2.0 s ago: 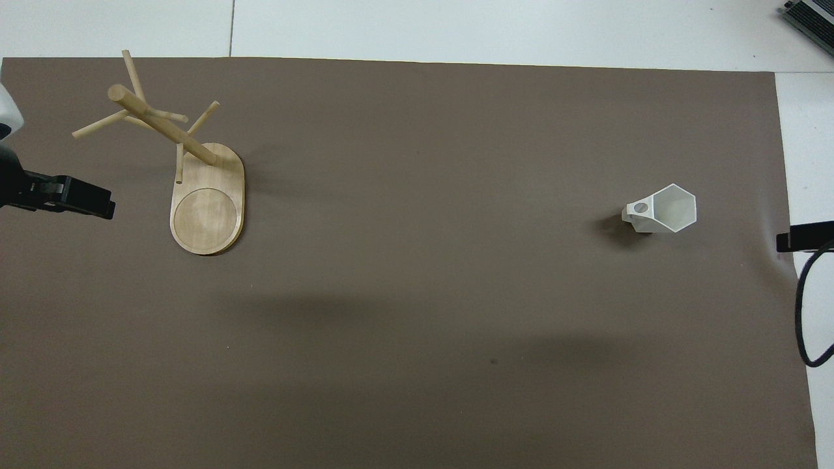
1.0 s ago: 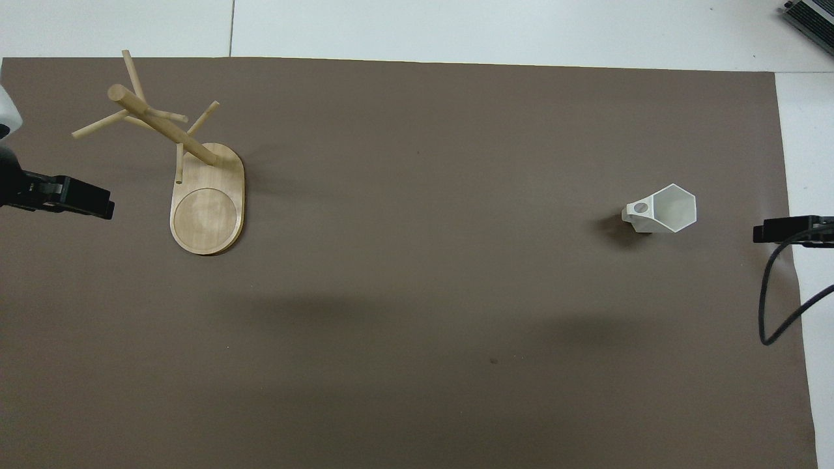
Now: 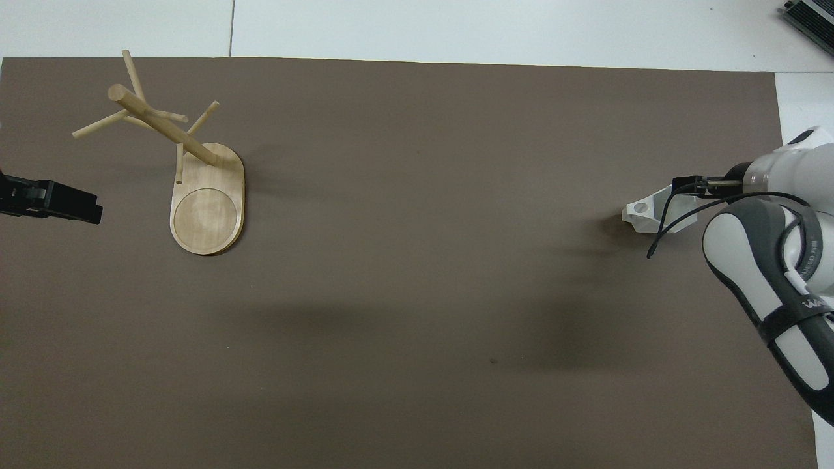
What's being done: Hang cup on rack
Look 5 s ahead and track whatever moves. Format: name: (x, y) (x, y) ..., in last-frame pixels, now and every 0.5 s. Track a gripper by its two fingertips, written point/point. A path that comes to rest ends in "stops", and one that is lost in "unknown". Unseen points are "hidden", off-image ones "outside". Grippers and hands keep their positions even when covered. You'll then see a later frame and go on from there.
white faceted cup: (662, 210) (662, 210) (661, 208) (660, 206) (672, 192) (716, 155) (660, 167) (592, 176) (463, 166) (368, 169) (353, 192)
robot's left gripper: (87, 212)/(11, 205) (86, 215)/(9, 208) (83, 218)/(7, 212) (83, 220)/(6, 213) (83, 221)/(6, 214) (79, 216)/(4, 205) (82, 216)/(22, 188) (103, 229)/(64, 182) (143, 241)/(115, 189) (214, 265)/(195, 203) (245, 259)/(230, 196)
robot's right gripper: (725, 191)/(675, 188) (710, 200)/(662, 198) (704, 202)/(659, 202) (682, 201)/(674, 201) (694, 192)/(692, 192) (743, 155)/(741, 155) (683, 167)/(681, 167) (609, 177)/(608, 177) (490, 172)/(489, 171) (390, 180)/(388, 179) (381, 205)/(379, 205)

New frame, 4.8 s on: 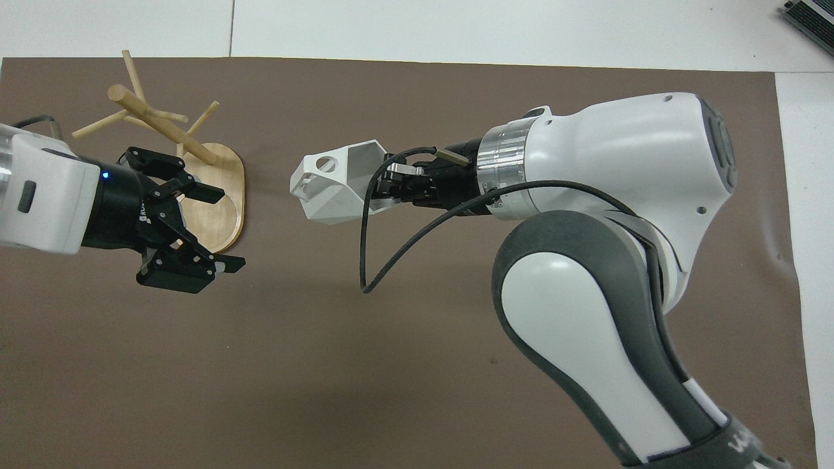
white faceted cup: (344, 182) (364, 202) (361, 193) (359, 184) (357, 181) (357, 181) (358, 181) (358, 179) (358, 176) (358, 173) (337, 164)
robot's left gripper: (234, 261)/(214, 197) (253, 253)/(241, 191) (298, 249)/(282, 191) (326, 250)/(308, 189) (336, 240)/(315, 182) (344, 226)/(320, 170) (357, 216)/(333, 169) (356, 217)/(334, 170) (357, 215)/(335, 171) (358, 215)/(336, 174) (340, 204)/(314, 169)
robot's right gripper: (374, 192)/(372, 192) (390, 204)/(388, 203) (392, 196)/(390, 195) (387, 187)/(385, 186) (386, 185)/(384, 184) (385, 185)/(383, 184) (387, 183)/(385, 183) (387, 184)/(386, 183) (391, 172)/(378, 170) (419, 166)/(368, 155) (470, 143)/(417, 132)

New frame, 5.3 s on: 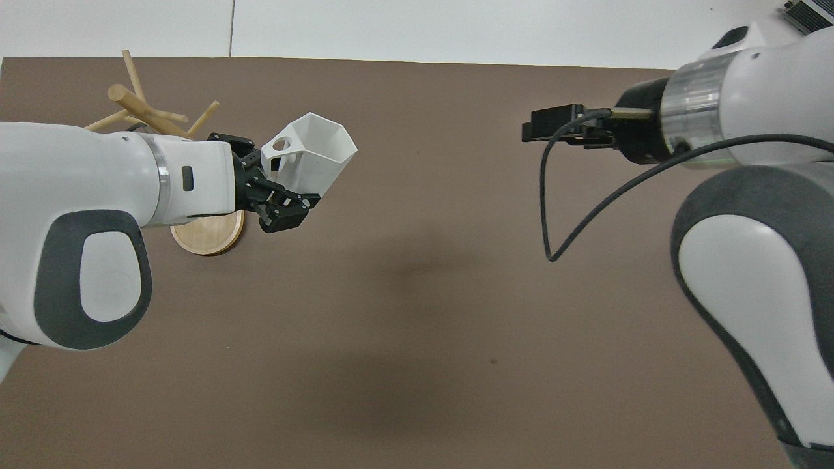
white faceted cup: (309, 156) (263, 151) (245, 154) (238, 158) (232, 154) (215, 141) (206, 133) (190, 132) stops
robot's left gripper: (311, 197)/(283, 163) (268, 190)/(234, 162) (249, 189)/(214, 167) (249, 186)/(212, 173) (248, 177)/(209, 170) (233, 161)/(195, 157) (227, 152)/(189, 151) (212, 148)/(174, 151) (207, 146)/(165, 150) (197, 145)/(147, 151) (163, 172)/(108, 170)
robot's right gripper: (582, 140)/(525, 133) (771, 153)/(700, 159) (821, 178)/(746, 185) (811, 203)/(735, 211) (792, 206)/(719, 213) (804, 210)/(732, 216) (824, 209)/(747, 216) (827, 205)/(749, 211) outside/(763, 211) stops

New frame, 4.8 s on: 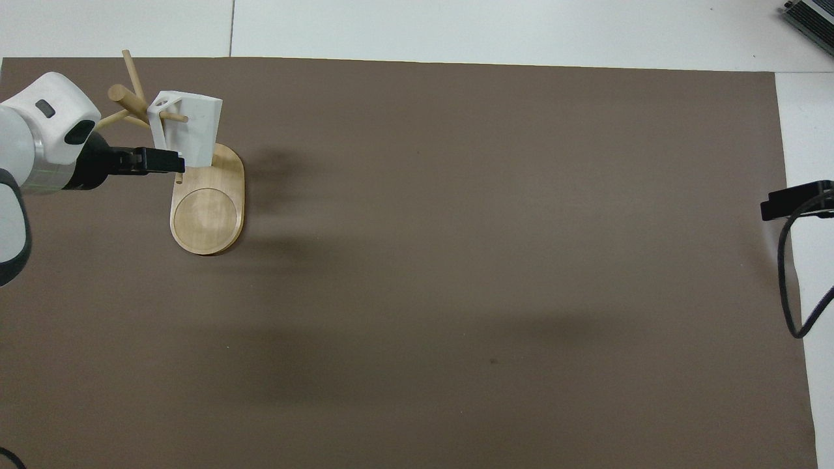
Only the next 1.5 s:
robot's left gripper: (175, 160)/(122, 163) (135, 189)/(73, 183) (87, 195)/(14, 185) (82, 216)/(9, 206)

